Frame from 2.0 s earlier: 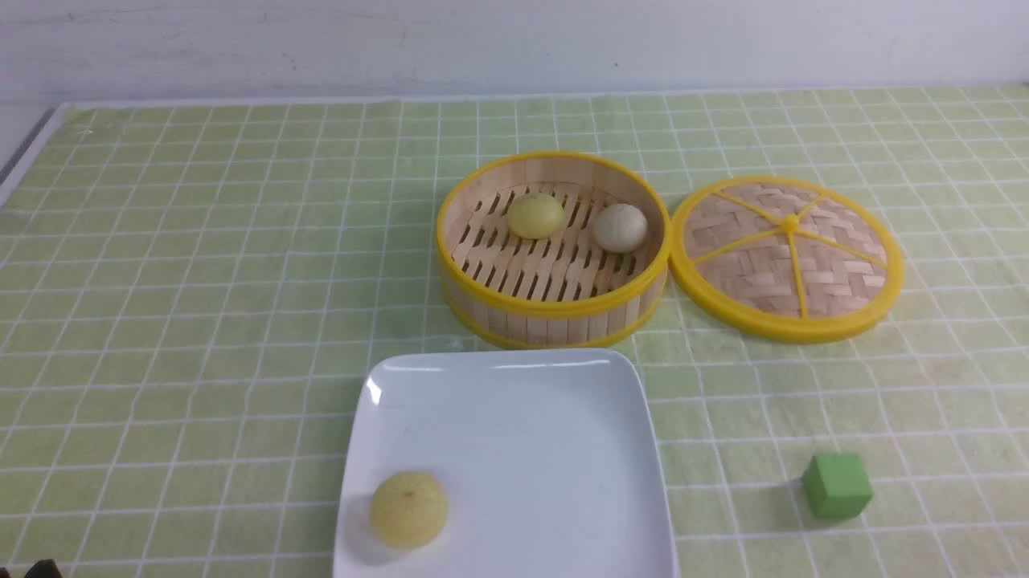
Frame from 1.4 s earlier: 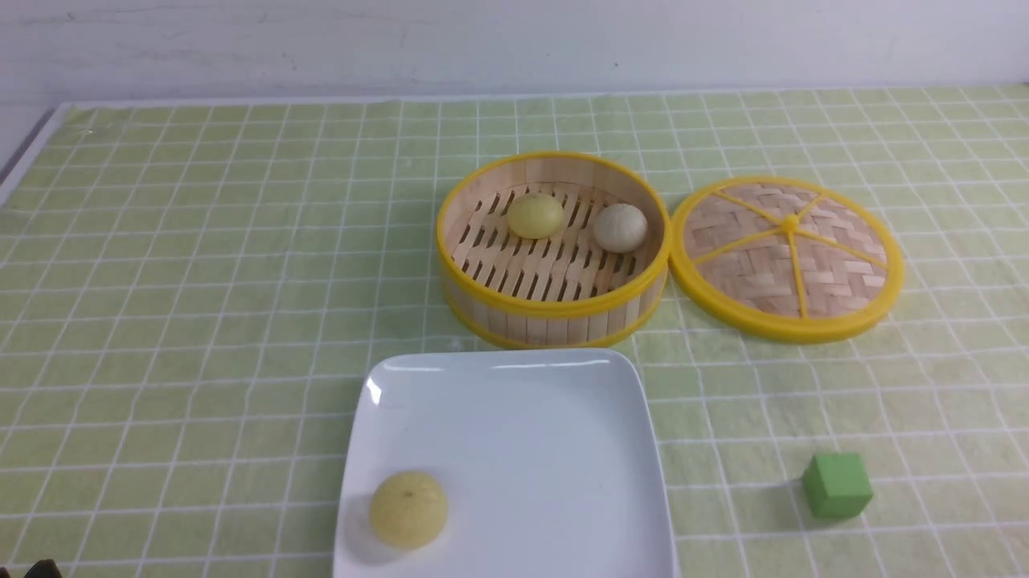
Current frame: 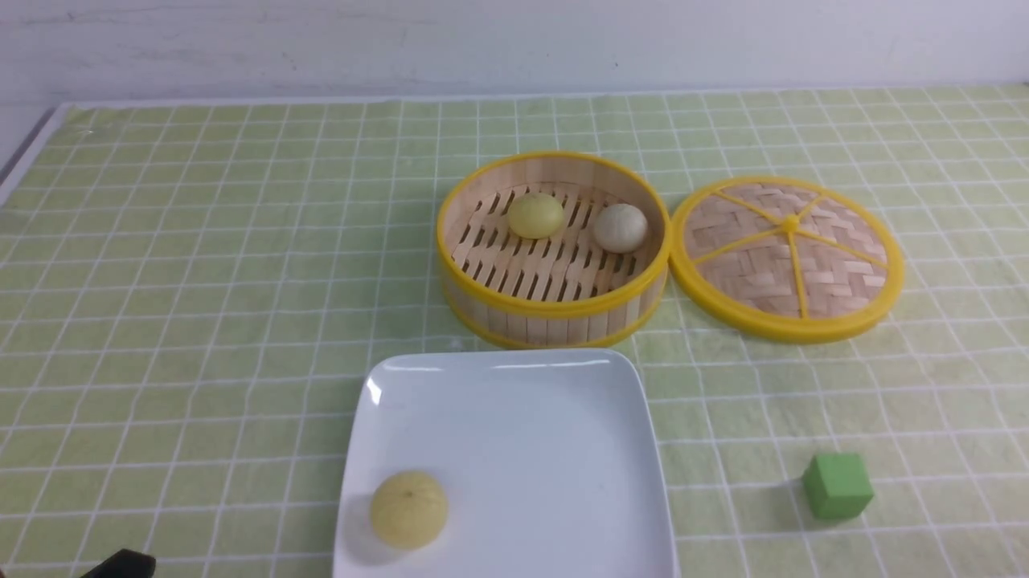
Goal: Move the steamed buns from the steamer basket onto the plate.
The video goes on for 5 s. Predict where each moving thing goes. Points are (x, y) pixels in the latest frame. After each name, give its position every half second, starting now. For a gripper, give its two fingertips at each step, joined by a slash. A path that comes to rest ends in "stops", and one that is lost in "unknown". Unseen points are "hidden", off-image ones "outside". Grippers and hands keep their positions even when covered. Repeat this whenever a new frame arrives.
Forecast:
white steamed bun: (619, 228) (619, 228) (619, 228) (602, 206) (586, 184) (574, 215) (584, 456) (581, 463) (578, 469) stops
robot's left gripper: (152, 553)/(147, 525) (126, 566)/(130, 562) (226, 547)/(228, 546) (225, 519)/(266, 502) (225, 519)/(270, 500) (225, 520)/(269, 500) (223, 507)/(267, 487) (259, 394)/(259, 394) (497, 193)/(501, 191) (530, 138)/(566, 130) (531, 183)/(557, 177)
robot's right gripper: (1010, 563)/outside outside (724, 488)/(738, 488) (582, 271)/(630, 255) (607, 249)/(629, 240) (567, 240)/(571, 238) (571, 487)/(632, 441) (810, 362)/(810, 361) (1013, 554)/(1013, 553) (995, 543)/(996, 542) (999, 539)/(1001, 537)

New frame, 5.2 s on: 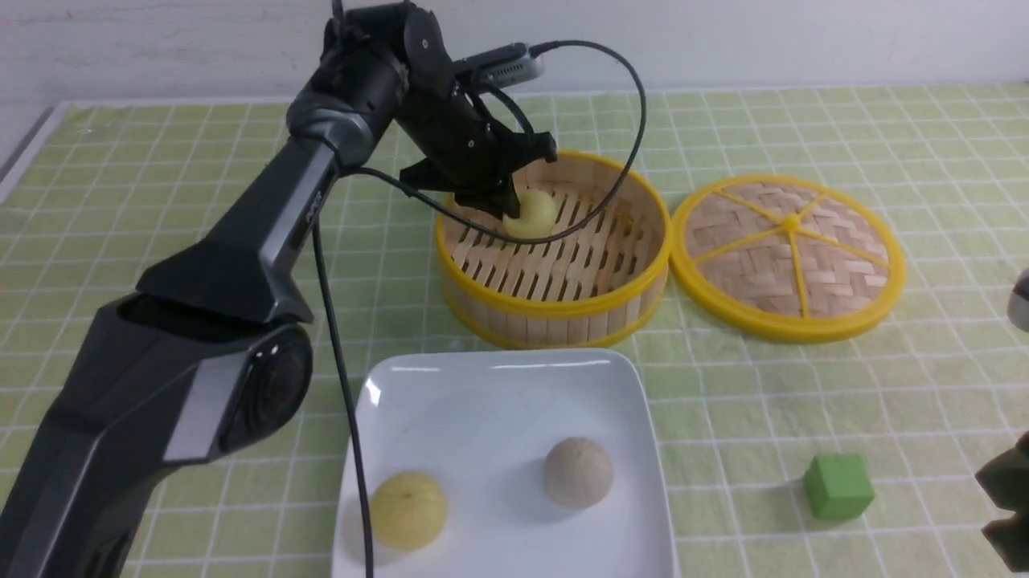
yellow steamed bun: (529, 214) (484, 40) (473, 223) (462, 405) (451, 443) (440, 444) (428, 446) stops
robot's left gripper: (538, 174)/(543, 173) outside (453, 386)/(456, 386) (470, 367)/(507, 371) (451, 330)/(475, 334) (454, 336)/(454, 336) (446, 351)/(448, 352) (422, 325)/(424, 326) (238, 433)/(240, 434) (172, 452)/(174, 453) (148, 486)/(153, 487)
robot's right gripper: (1000, 538)/(1002, 536) (1002, 542)/(1006, 539) (989, 543)/(995, 539) outside outside outside outside outside outside stops

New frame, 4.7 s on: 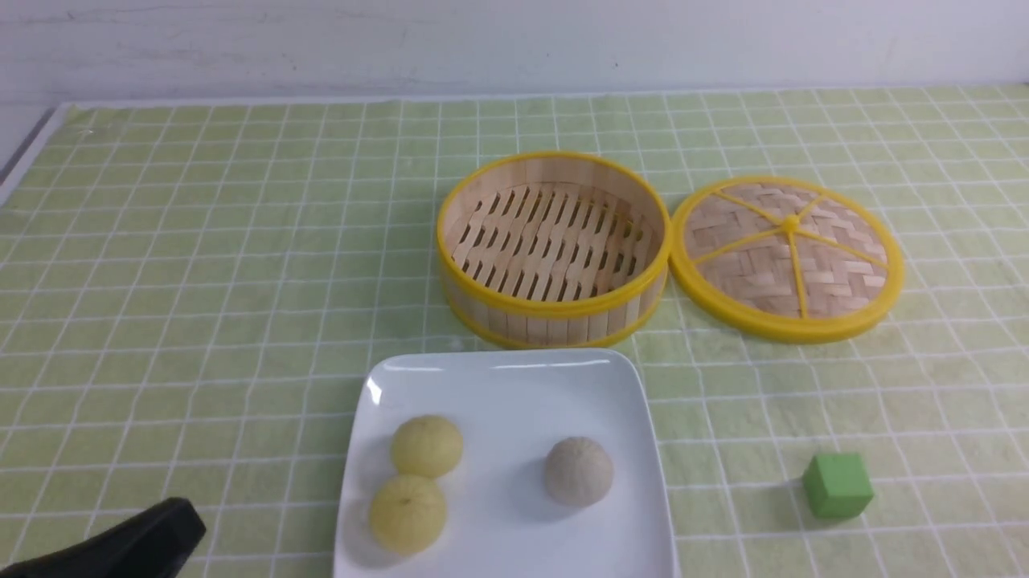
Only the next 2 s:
robot's left gripper: (196, 483)/(199, 484) (100, 508)/(106, 508) (66, 538)/(75, 538) stops

